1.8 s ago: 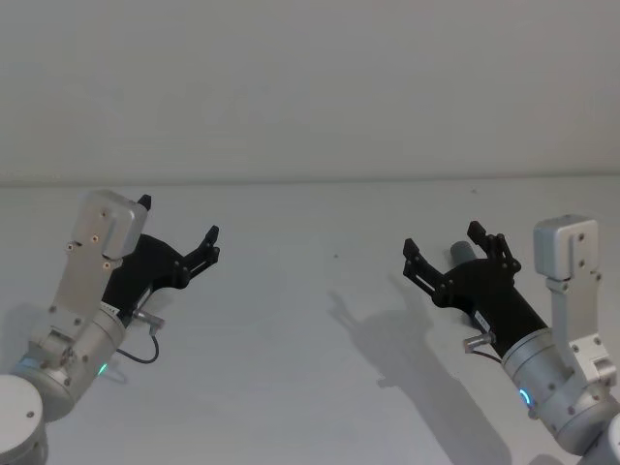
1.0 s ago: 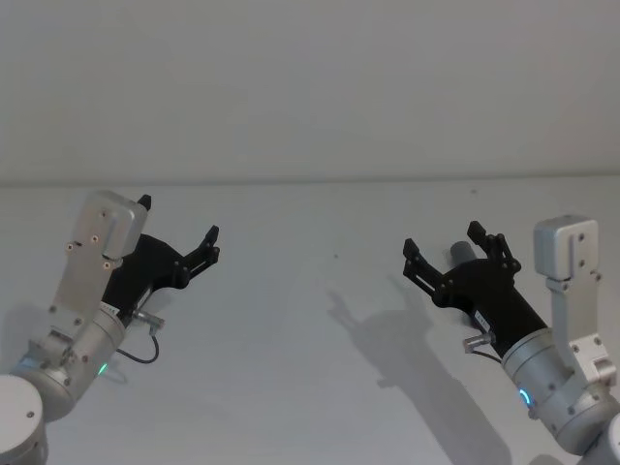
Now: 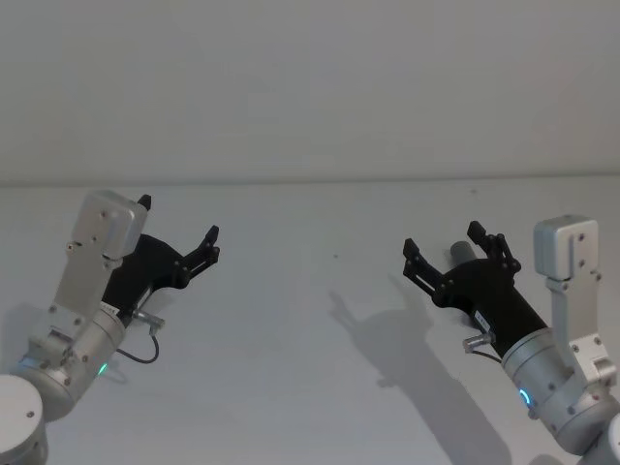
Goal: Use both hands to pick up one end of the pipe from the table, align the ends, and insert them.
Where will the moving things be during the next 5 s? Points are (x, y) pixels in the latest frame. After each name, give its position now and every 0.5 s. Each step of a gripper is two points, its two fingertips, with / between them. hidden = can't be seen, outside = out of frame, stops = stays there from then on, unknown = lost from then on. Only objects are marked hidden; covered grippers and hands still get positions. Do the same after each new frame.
left gripper: (146, 197)/(215, 228) (146, 197)/(215, 228) (146, 197)/(215, 228) (152, 183)/(220, 215) (147, 159)/(216, 191) (118, 145)/(191, 173) (93, 165)/(166, 188) (79, 209)/(151, 228) (73, 231)/(141, 250) (69, 245)/(135, 264) (68, 251)/(134, 270)

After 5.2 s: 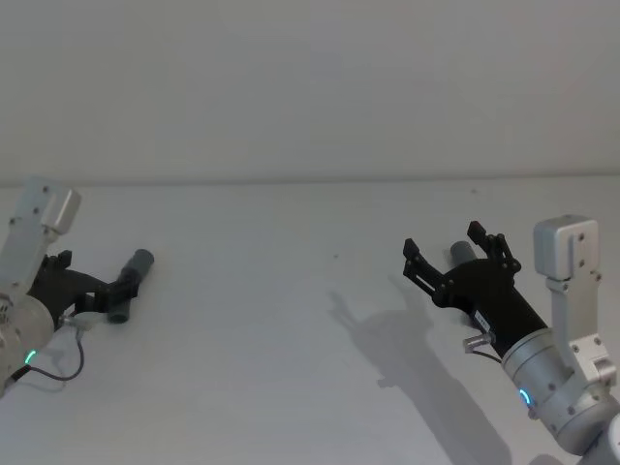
right gripper: (408, 240)/(474, 223) (427, 241)/(491, 228) (445, 242)/(506, 237) (452, 242)/(512, 241) (452, 242)/(512, 241) (452, 242)/(512, 242) (454, 239)/(512, 237) (458, 229)/(514, 225) (457, 228)/(511, 218) (456, 237)/(510, 223) (451, 248)/(504, 231)

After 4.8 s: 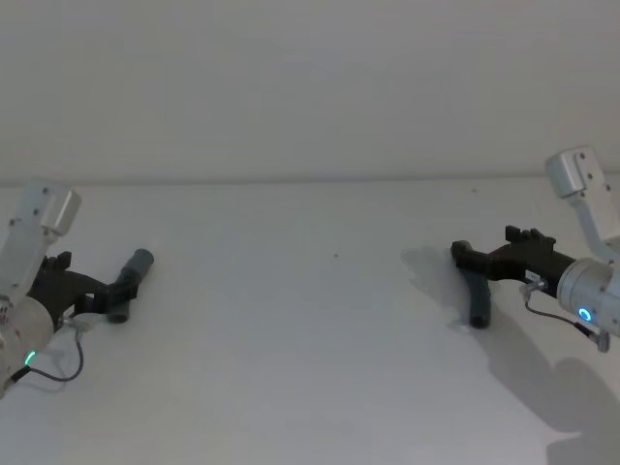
left gripper: (68, 253)/(134, 273) (68, 253)/(134, 273) (68, 253)/(134, 273) (68, 253)/(134, 273) (68, 253)/(134, 273) (68, 253)/(134, 273) (68, 253)/(134, 273) (68, 253)/(134, 273) (71, 253)/(137, 273) (84, 254)/(148, 271) (93, 254)/(155, 273)
right gripper: (454, 245)/(509, 228) (446, 253)/(498, 237) (440, 264)/(491, 248) (441, 273)/(491, 257) (444, 277)/(494, 260) (445, 280)/(493, 262) (449, 280)/(485, 265) (456, 279)/(479, 268) stops

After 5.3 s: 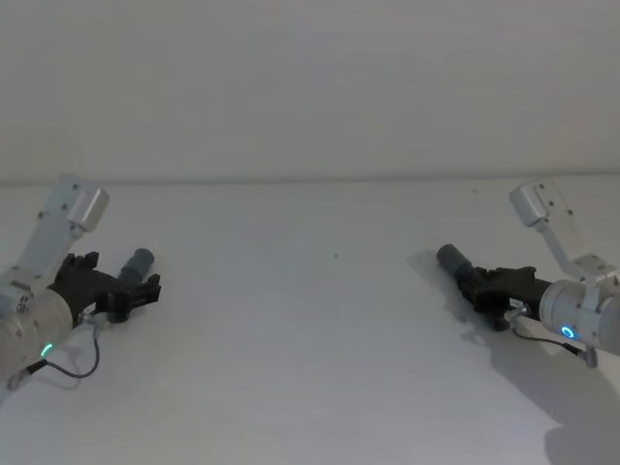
left gripper: (96, 254)/(157, 276) (103, 262)/(163, 282) (95, 274)/(157, 289) (92, 279)/(153, 292) (91, 280)/(150, 292) (93, 281)/(147, 292) (95, 282)/(145, 291) (97, 282)/(142, 291) (100, 283)/(139, 291) (103, 284)/(136, 291) (106, 285)/(133, 291)

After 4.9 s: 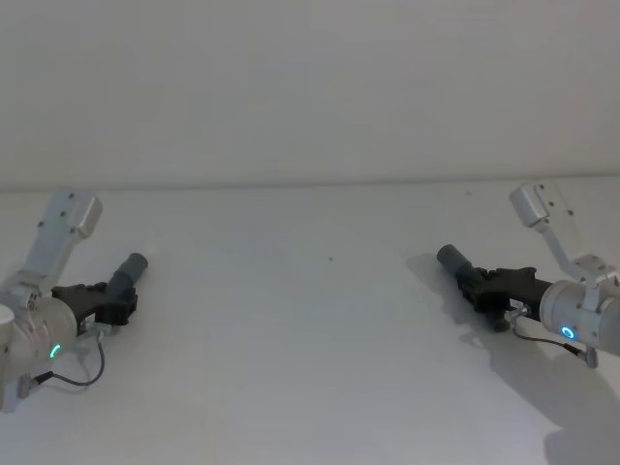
gray corrugated pipe with white connector: (121, 285) (121, 285) (121, 285) (123, 282) (139, 232) (166, 137) (195, 56) (224, 28) (246, 53) (256, 110) (252, 138)
gray corrugated pipe: (476, 286) (476, 286) (476, 286) (476, 286) (475, 283) (470, 269) (458, 234) (445, 191) (441, 165) (442, 166) (451, 175)
left gripper: (106, 285)/(134, 291) (107, 285)/(133, 291) (107, 285)/(133, 291) (108, 282)/(134, 288) (125, 232)/(151, 239) (153, 136)/(178, 144) (184, 53)/(209, 64) (217, 20)/(239, 36) (245, 44)/(260, 65) (253, 101)/(262, 126) (249, 128)/(254, 154)
right gripper: (458, 279)/(477, 269) (458, 279)/(477, 269) (458, 279)/(477, 269) (458, 279)/(477, 269) (458, 277)/(477, 267) (453, 263)/(471, 252) (439, 231)/(455, 218) (423, 190)/(437, 173) (417, 168)/(427, 146) (418, 170)/(426, 147) (427, 180)/(434, 157)

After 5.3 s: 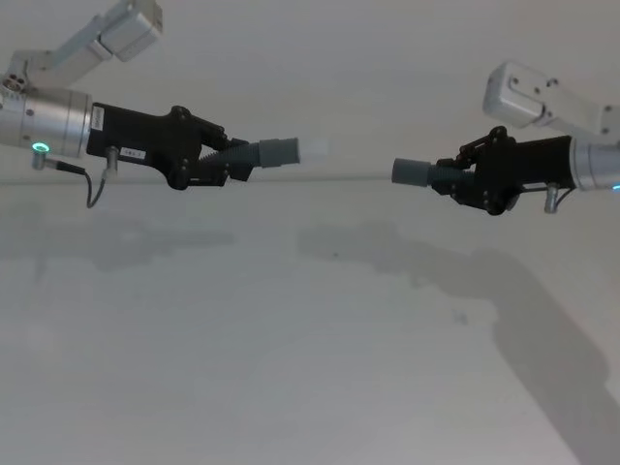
gray corrugated pipe: (457, 180) (449, 168) (437, 157) (418, 148) (406, 147) (398, 144) (394, 144) (392, 146) (393, 147) (397, 148) (400, 150)
right gripper: (433, 186)/(439, 163) (426, 176)/(430, 151) (414, 167)/(416, 141) (395, 160)/(394, 133) (385, 160)/(382, 132) (376, 158)/(373, 129) (372, 158)/(369, 128) (370, 159)/(367, 130) (372, 160)/(368, 132) (375, 162)/(372, 133) (378, 163)/(376, 134)

